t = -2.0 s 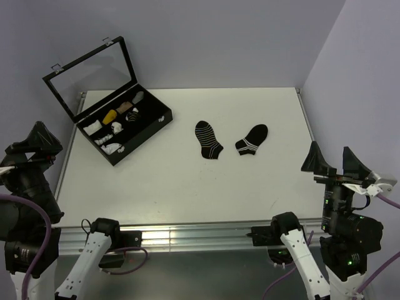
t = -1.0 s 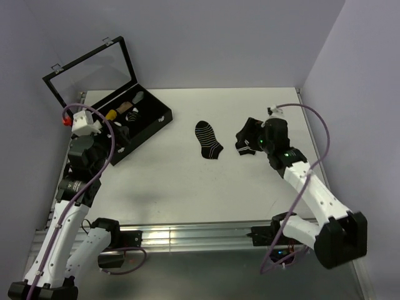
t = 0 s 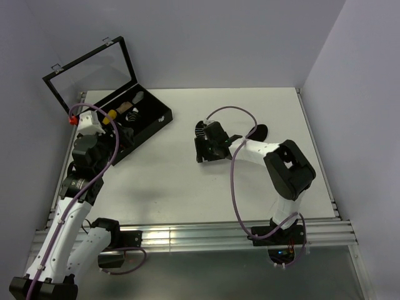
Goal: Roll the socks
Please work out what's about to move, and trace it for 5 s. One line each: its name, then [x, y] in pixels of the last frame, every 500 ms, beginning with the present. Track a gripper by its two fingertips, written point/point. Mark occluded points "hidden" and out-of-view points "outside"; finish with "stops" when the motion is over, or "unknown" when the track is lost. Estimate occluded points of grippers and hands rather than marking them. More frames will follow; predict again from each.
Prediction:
black sock with thin white stripes: [208, 140] [208, 140] [208, 140] [207, 142] [198, 158] [196, 163] [200, 160] [203, 158] stops
robot's left gripper: [110, 136]/[131, 129] [111, 136]/[131, 129] [111, 136]/[132, 129] [111, 136]/[131, 129] [111, 137]/[132, 130] [113, 137]/[133, 130] [116, 137]/[136, 131] [116, 138]/[137, 132] [118, 138]/[138, 133] stops
robot's right gripper: [197, 160]/[212, 157] [182, 171]/[197, 168] [196, 154]/[211, 150] [196, 157]/[211, 155] [176, 165]/[191, 162] [190, 146]/[204, 143] [201, 147]/[215, 147] [195, 152]/[208, 146] [197, 175]/[206, 165] [188, 178]/[196, 166] [189, 178]/[195, 168]

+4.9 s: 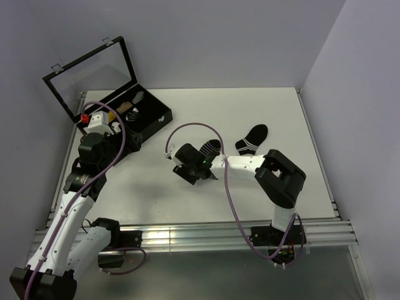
robot's left gripper: [120, 140]/[140, 135] [120, 140]/[140, 135] [121, 140]/[140, 135] [125, 141]/[144, 136] [153, 165]/[168, 159] [167, 174]/[180, 168] [172, 178]/[181, 171] [173, 176]/[181, 170] [173, 176]/[181, 170] stops
robot's right gripper: [189, 178]/[196, 168] [189, 178]/[195, 169] [191, 176]/[194, 172] [188, 176]/[188, 176] [186, 175]/[186, 175] [187, 174]/[187, 174] [186, 174]/[186, 174] [189, 171]/[189, 171] [189, 168]/[189, 168] [188, 166]/[188, 166] [190, 169]/[190, 169]

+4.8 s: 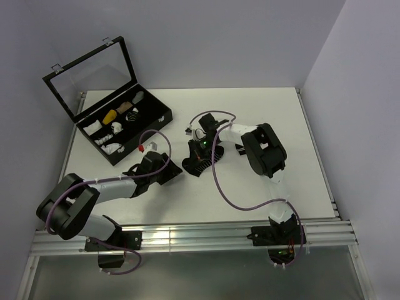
black sock with thin white stripes: [203, 161] [204, 160] [205, 160] [205, 160] [205, 160] [204, 162] [198, 166] [197, 167] [196, 169] [194, 170] [192, 171]
robot's left gripper: [173, 175]/[181, 170] [178, 167]/[184, 164] [183, 165]/[188, 163] [182, 166]/[187, 164] [185, 164]/[187, 163] [185, 165]/[185, 165] [178, 171]/[178, 171] [176, 174]/[176, 174] [176, 174]/[176, 174] [173, 176]/[173, 175] [162, 180]/[171, 174]
robot's right gripper: [189, 169]/[189, 169] [191, 168]/[191, 168] [191, 168]/[191, 168] [190, 168]/[190, 168] [190, 168]/[190, 168] [194, 164]/[198, 163] [187, 176]/[194, 171] [180, 179]/[186, 173] [180, 180]/[185, 175] [180, 179]/[180, 179] [180, 181]/[180, 181]

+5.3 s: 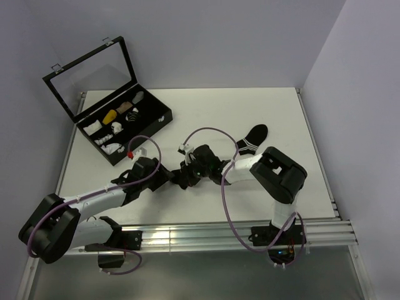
robot's left gripper: [165, 180]/[173, 174] [164, 183]/[172, 177] [169, 179]/[176, 174] [173, 178]/[173, 178] [172, 175]/[172, 175] [172, 177]/[172, 177] [172, 178]/[172, 178] [171, 178]/[172, 178] [163, 180]/[173, 173] [168, 181]/[177, 175] [173, 177]/[180, 173]
robot's right gripper: [179, 182]/[179, 182] [180, 180]/[180, 180] [180, 180]/[180, 180] [179, 180]/[181, 180] [183, 180]/[189, 177] [181, 181]/[187, 176] [175, 185]/[181, 179] [178, 182]/[178, 182] [183, 180]/[183, 180] stops

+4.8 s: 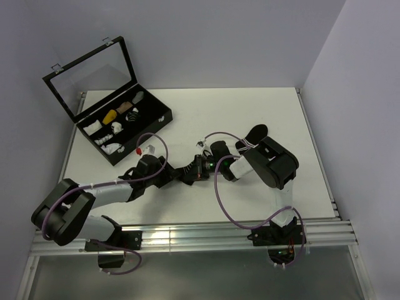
robot's left gripper: [172, 178]/[179, 173] [177, 176]/[177, 176] [176, 176]/[176, 176] [175, 177]/[175, 177] [174, 177]/[174, 177] [174, 178]/[174, 178] [173, 178]/[173, 178] [173, 178]/[174, 177] [163, 179]/[172, 172] [165, 182]/[174, 175] [168, 186]/[177, 179]
robot's right gripper: [184, 179]/[184, 179] [184, 179]/[184, 179] [187, 180]/[189, 180] [194, 178]/[198, 176] [185, 182]/[190, 178] [182, 185]/[185, 181] [179, 185]/[184, 181] [179, 182]/[179, 182] [181, 184]/[181, 184] stops

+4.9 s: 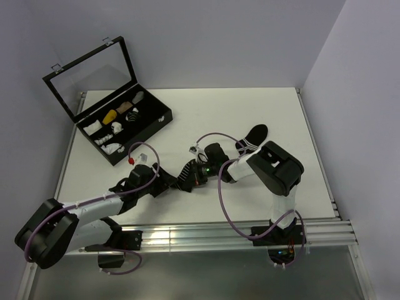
black sock with thin white stripes: [188, 175] [189, 175] [193, 171] [193, 169] [192, 168] [190, 167] stops
robot's left gripper: [168, 186]/[176, 179] [175, 183]/[181, 179] [183, 174]/[183, 174] [179, 172]/[179, 172] [178, 172]/[178, 172] [177, 173]/[177, 173] [174, 174]/[175, 173] [163, 176]/[172, 167] [166, 181]/[175, 172] [172, 177]/[178, 171] [177, 173]/[177, 173]
robot's right gripper: [182, 186]/[182, 186] [183, 185]/[183, 185] [189, 179]/[193, 177] [184, 181]/[189, 177] [179, 181]/[184, 176] [179, 181]/[185, 176] [181, 177]/[181, 177] [181, 178]/[181, 178] [181, 179]/[181, 179] [181, 179]/[181, 179] [183, 176]/[187, 176]

